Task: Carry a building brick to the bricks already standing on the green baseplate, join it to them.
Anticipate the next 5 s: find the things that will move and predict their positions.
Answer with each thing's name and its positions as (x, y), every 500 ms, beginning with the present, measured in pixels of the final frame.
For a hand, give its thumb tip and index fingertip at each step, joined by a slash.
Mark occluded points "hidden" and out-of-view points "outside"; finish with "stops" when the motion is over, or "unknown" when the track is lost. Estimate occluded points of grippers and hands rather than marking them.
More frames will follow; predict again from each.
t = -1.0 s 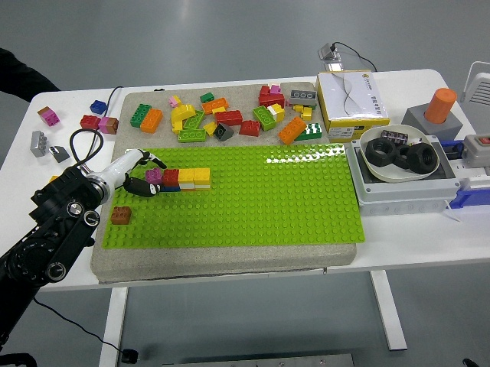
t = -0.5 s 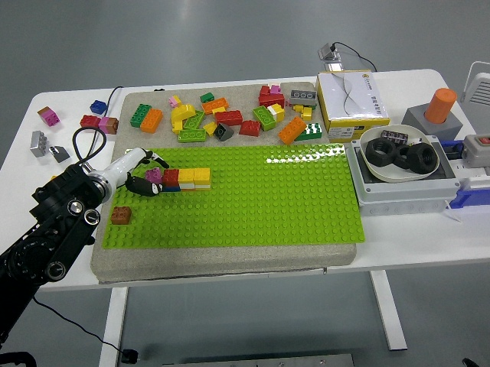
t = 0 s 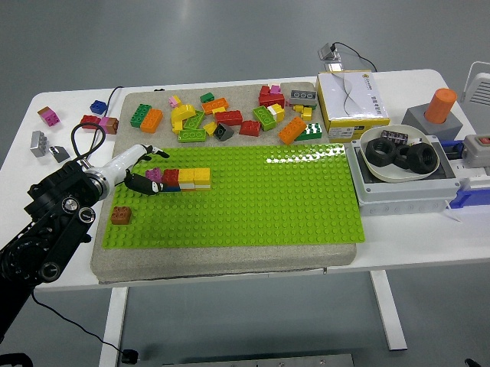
white and black robot hand: (166, 186)/(168, 157) (153, 182)/(149, 141) (169, 200)/(154, 167) (166, 201)/(149, 172) (171, 203)/(154, 174) (175, 204)/(158, 174) (177, 195)/(160, 165) (188, 165)/(168, 132) (223, 180)/(215, 151) (182, 165)/(171, 146) (148, 170)/(141, 161)

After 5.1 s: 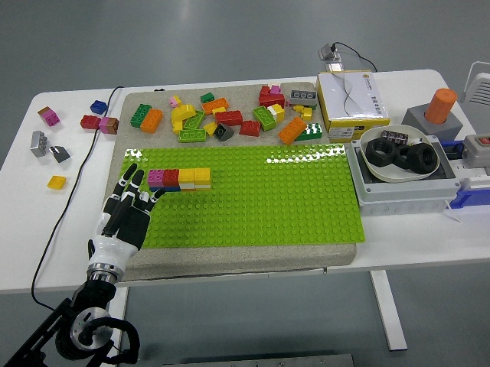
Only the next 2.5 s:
white and black robot hand: (142, 171)/(136, 164) (137, 182)/(129, 177) (144, 181)/(136, 175) (144, 180)/(135, 173) (142, 173)/(133, 165) (130, 157)/(119, 148)

